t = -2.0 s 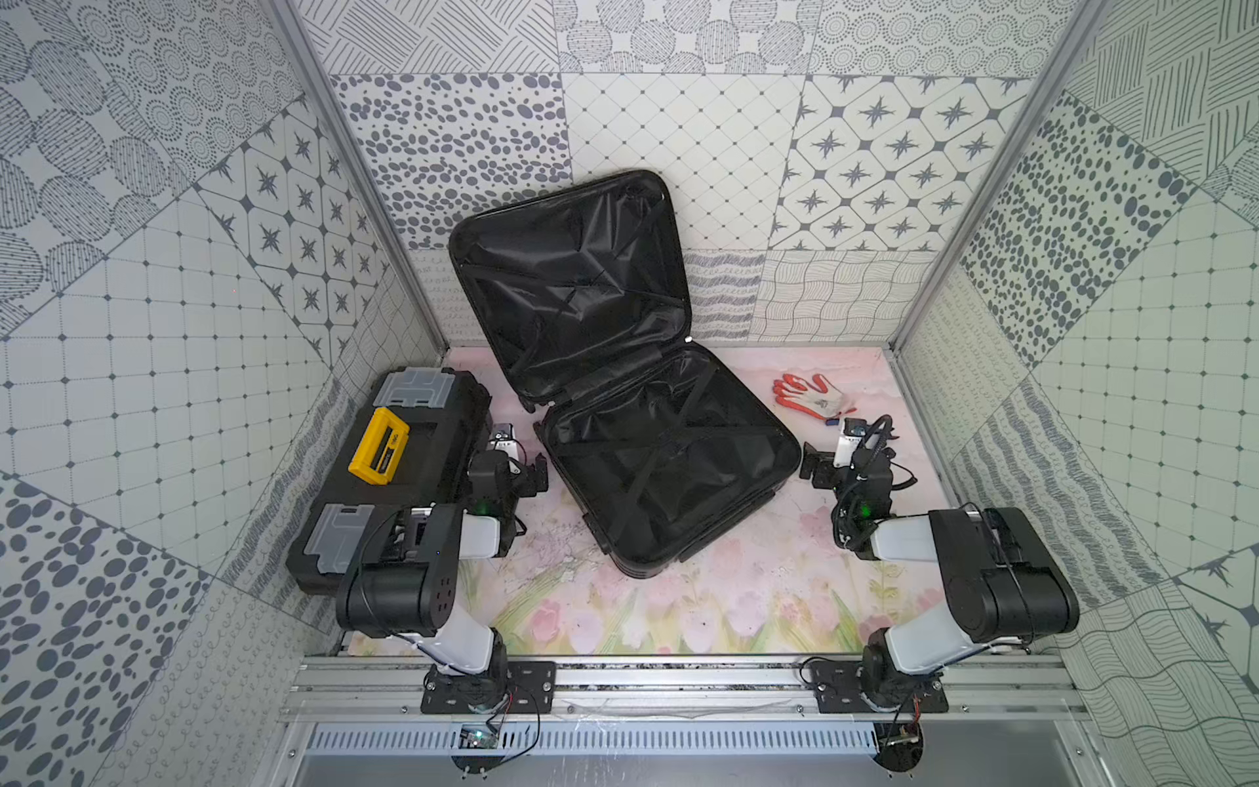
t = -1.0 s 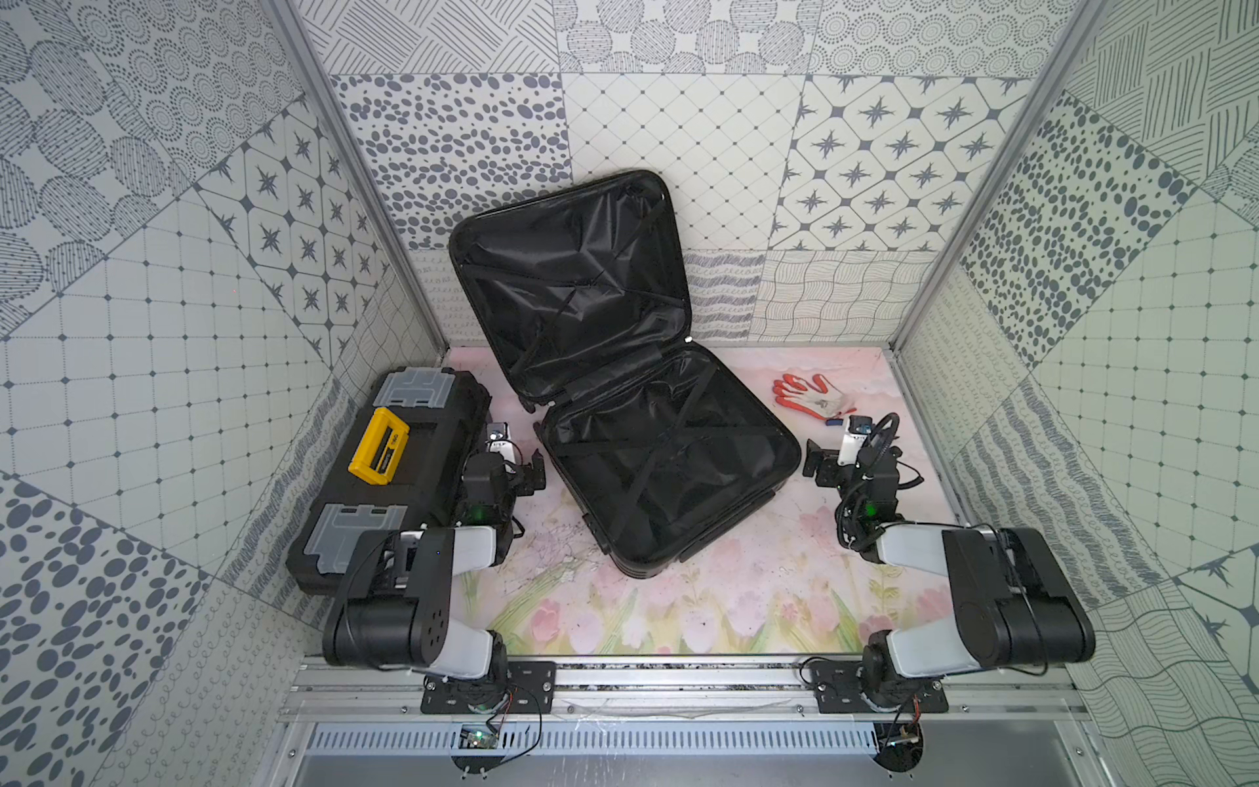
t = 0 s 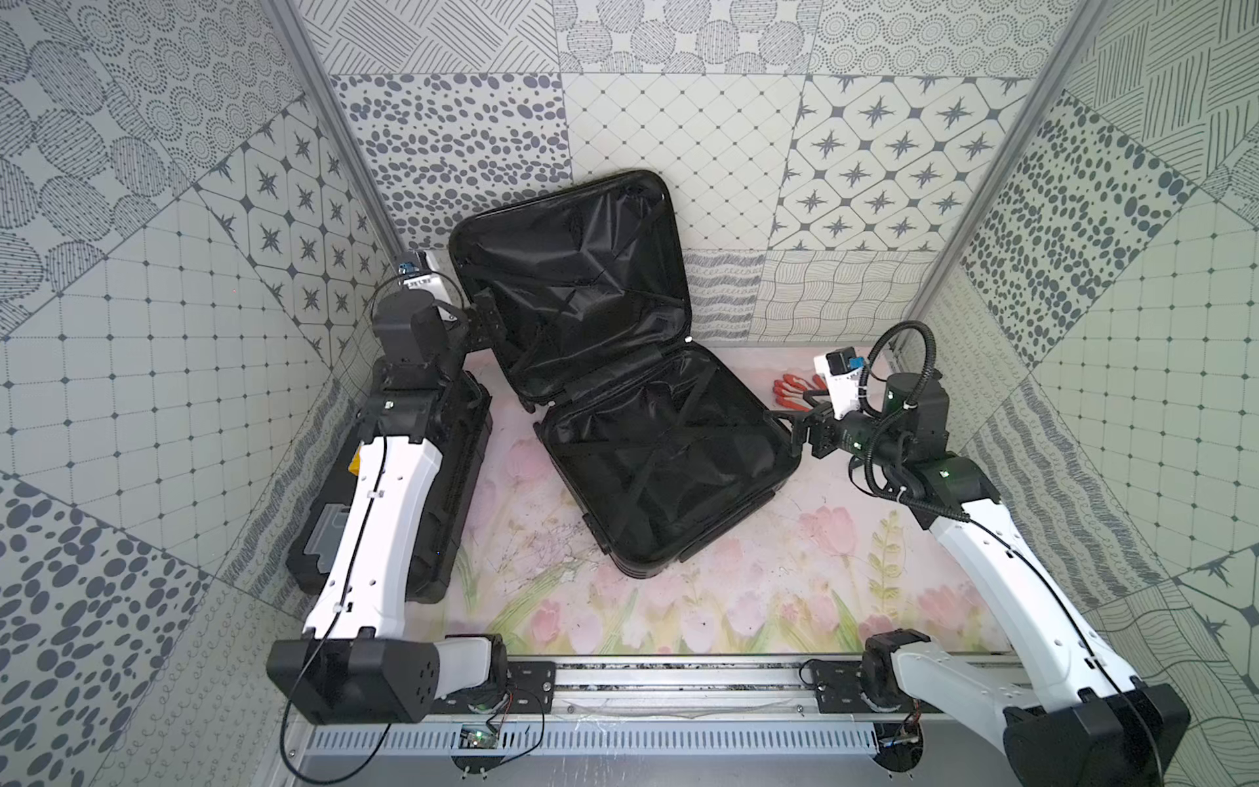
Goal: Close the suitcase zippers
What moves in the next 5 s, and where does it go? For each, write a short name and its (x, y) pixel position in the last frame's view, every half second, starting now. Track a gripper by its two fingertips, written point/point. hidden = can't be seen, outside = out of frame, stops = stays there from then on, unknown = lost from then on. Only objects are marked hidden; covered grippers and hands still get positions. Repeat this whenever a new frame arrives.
black hard-shell suitcase: (620, 372) (620, 372) (625, 377) (636, 391) (643, 397) (657, 405) (659, 421) (663, 425) (665, 429) stops
robot's left gripper: (434, 305)/(488, 293) (443, 264)/(486, 255) (459, 258)/(462, 258) (475, 264)/(478, 264) (494, 271)/(498, 271) (520, 328)/(524, 329) (532, 406)/(541, 408) (541, 470)/(566, 477) (514, 491)/(553, 484) (518, 438)/(557, 413) (539, 409)/(575, 386)
robot's right gripper: (764, 415)/(802, 396) (735, 435)/(768, 417) (739, 442)/(776, 434) (782, 465)/(832, 479) (807, 497)/(812, 500) (800, 490)/(803, 493) (776, 463)/(789, 472) (801, 448)/(827, 468) (793, 398)/(833, 411) (754, 398)/(788, 405) (750, 407)/(782, 414)

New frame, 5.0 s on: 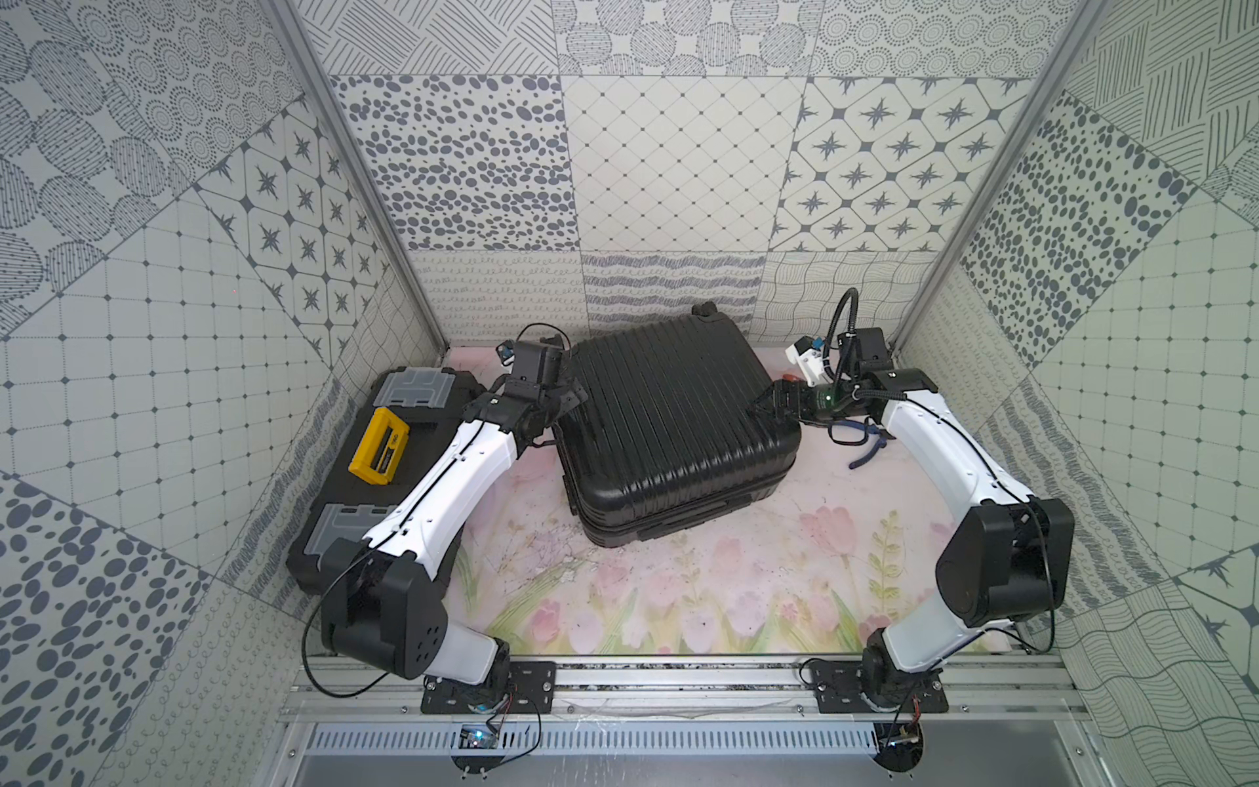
robot's left gripper: (539, 409)/(575, 386) (550, 388)/(580, 366) (557, 374)/(585, 354) (538, 367)/(572, 350) (529, 449)/(568, 418) (564, 487)/(598, 448) (565, 479)/(595, 439) (551, 451)/(582, 414) (556, 406)/(591, 380) (544, 384)/(582, 364) (524, 460)/(560, 441)
robot's right gripper: (750, 407)/(782, 414) (746, 423)/(779, 427) (727, 461)/(764, 466) (778, 412)/(815, 421) (744, 345)/(776, 349) (719, 332)/(748, 330) (701, 340)/(728, 332) (723, 373)/(750, 366) (741, 411)/(774, 405) (767, 403)/(807, 404) (765, 453)/(801, 445)

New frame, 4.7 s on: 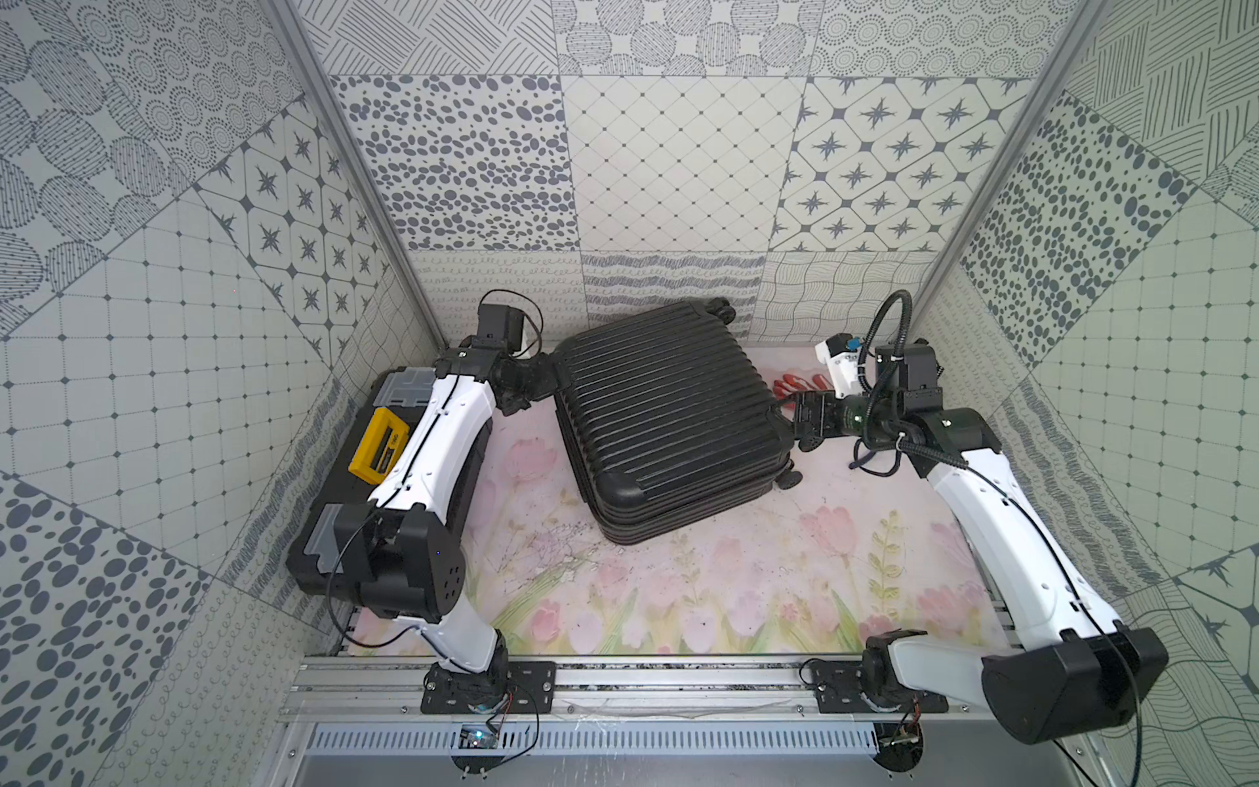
black hard-shell suitcase: (671, 419) (671, 419) (674, 418) (677, 417) (678, 416) (676, 415) (663, 414) (649, 413) (635, 410) stops
robot's left gripper: (529, 396)/(570, 378) (534, 489)/(561, 471) (555, 478)/(572, 460) (558, 457)/(575, 440) (567, 455)/(581, 444) (573, 449)/(577, 447) (562, 451)/(565, 450) (540, 435)/(543, 434) (524, 429)/(527, 429) stops
robot's right gripper: (770, 408)/(809, 407) (765, 471)/(800, 461) (760, 507)/(795, 497) (761, 512)/(797, 502) (762, 515)/(799, 506) (781, 494)/(813, 501) (774, 480)/(792, 478) (759, 478)/(771, 473) (736, 479)/(747, 472) (727, 481)/(734, 472) (725, 481)/(729, 476)

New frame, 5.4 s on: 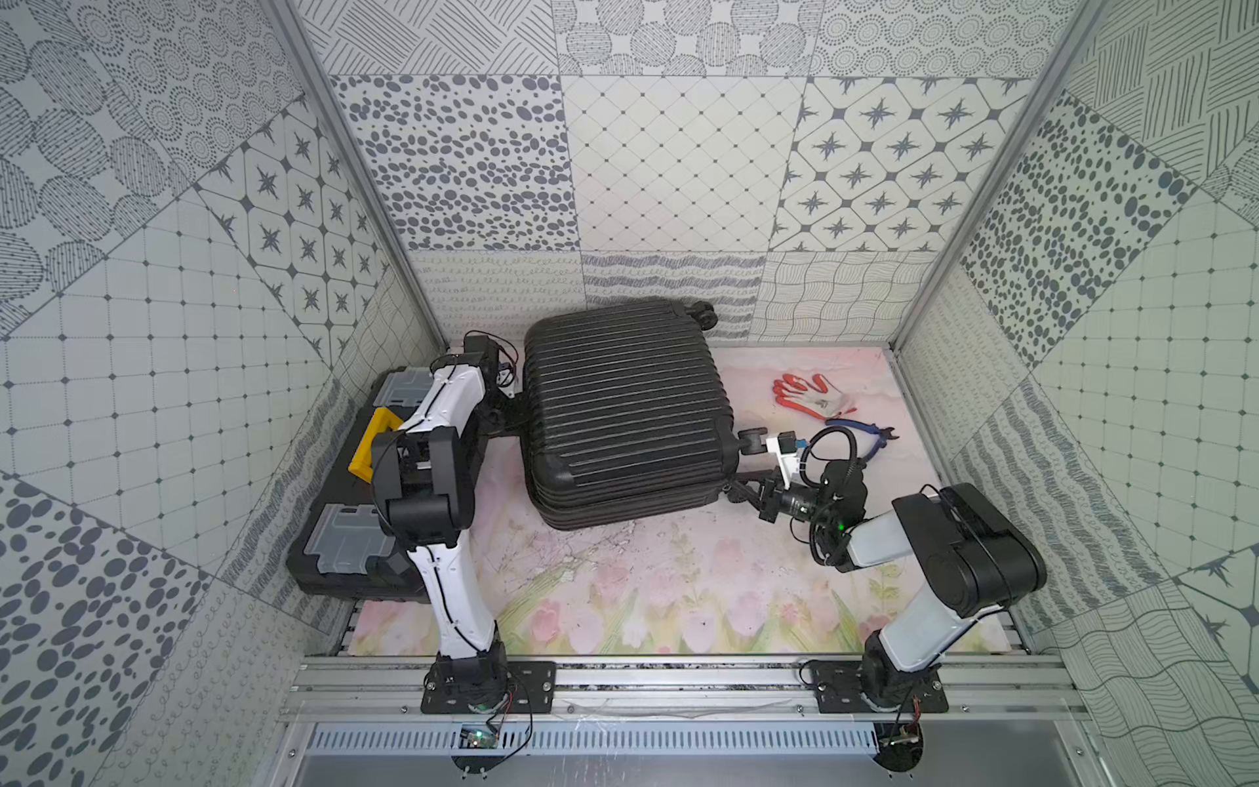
black hard-shell suitcase: (629, 413) (629, 421) (627, 429) (633, 431) (653, 431) (670, 435) (678, 440) (678, 443) (673, 440) (663, 429) (659, 423)
robot's left gripper: (527, 432)/(529, 432) (523, 441)/(526, 440) (525, 441)/(527, 440) (527, 443)/(530, 442) (550, 458)/(552, 457) (570, 476)/(572, 474) (583, 489)/(585, 487) stops
robot's right gripper: (727, 479)/(728, 479) (728, 497)/(729, 496) (713, 529)/(714, 528) (689, 541)/(690, 539) (698, 522)/(699, 521) (678, 546)/(679, 545) (660, 572)/(660, 570) (652, 572)/(652, 571) (647, 575)/(648, 574) (661, 573)/(672, 556) (723, 505)/(758, 489)

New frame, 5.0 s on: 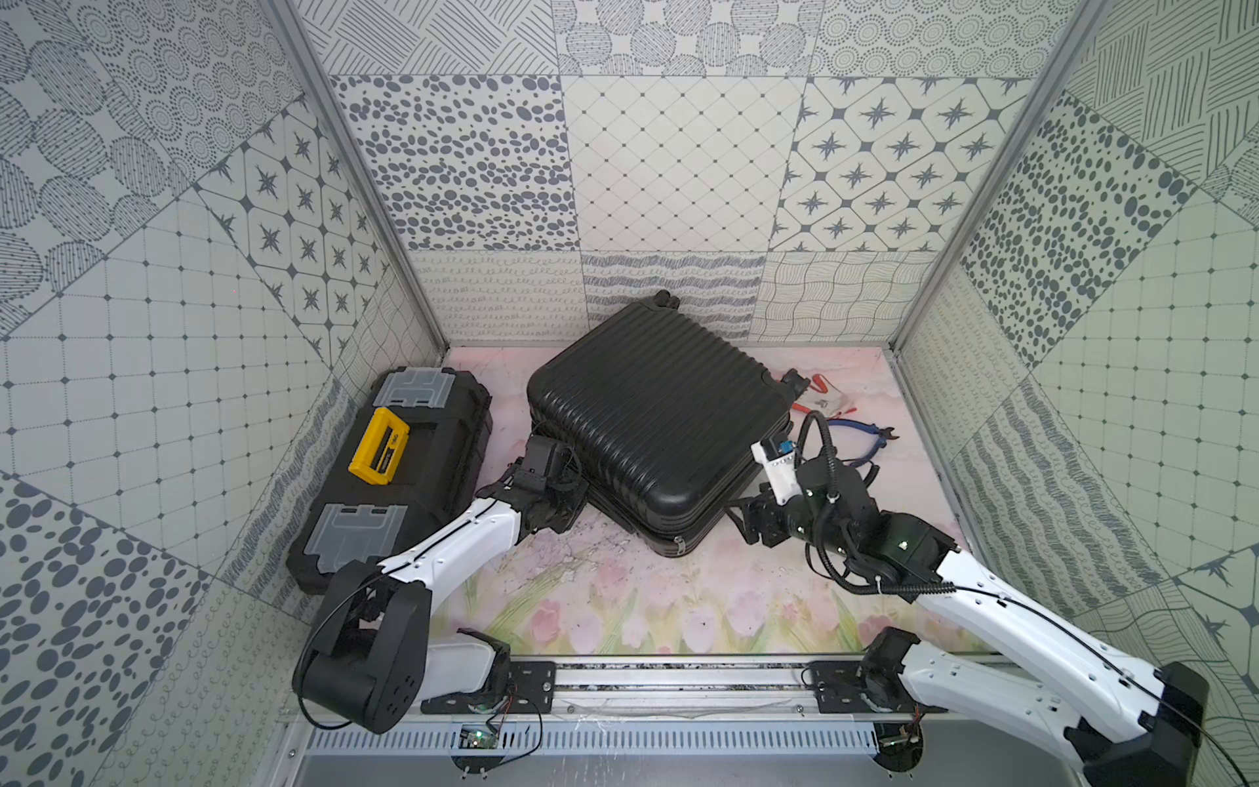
black hard-shell suitcase: (659, 423) (655, 429) (648, 424) (645, 413) (652, 406) (653, 401) (651, 395) (643, 393) stops
robot's left gripper: (586, 497)/(587, 495) (591, 509)/(592, 507) (609, 524)/(610, 522) (641, 514)/(641, 511) (651, 510)/(653, 501) (661, 500)/(663, 490) (657, 491)/(658, 486) (644, 488)/(645, 484) stops
robot's right gripper: (723, 505)/(758, 489) (725, 446)/(756, 461) (727, 413)/(753, 427) (727, 381)/(754, 390) (744, 408)/(774, 412) (767, 467)/(797, 464) (760, 467)/(777, 462) (748, 472)/(759, 469) (742, 473)/(747, 473) stops

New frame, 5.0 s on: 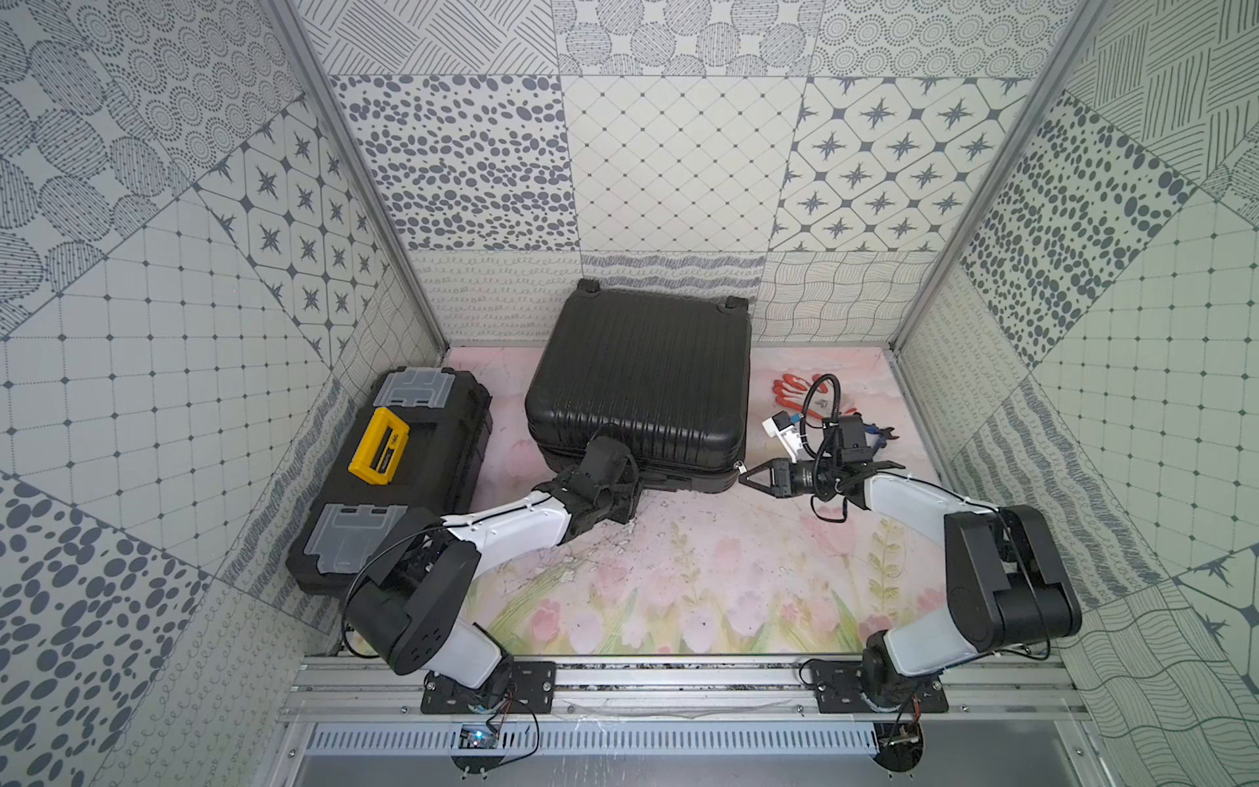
robot's left gripper: (641, 483)/(641, 480) (641, 482)/(642, 479) (641, 482)/(642, 479) (643, 483)/(644, 480) (654, 483)/(655, 480) (652, 491)/(653, 489) (641, 500)/(646, 484) (589, 473)/(607, 448) (530, 405)/(565, 385) (543, 385)/(577, 376) (561, 382)/(589, 374)
robot's right gripper: (740, 479)/(741, 479) (738, 484)/(739, 483) (717, 501)/(718, 500) (680, 497)/(681, 495) (653, 488)/(654, 487) (652, 510)/(663, 493) (700, 501)/(720, 476) (755, 443)/(786, 431) (765, 406)/(793, 411) (753, 394)/(781, 405) (745, 389)/(769, 401)

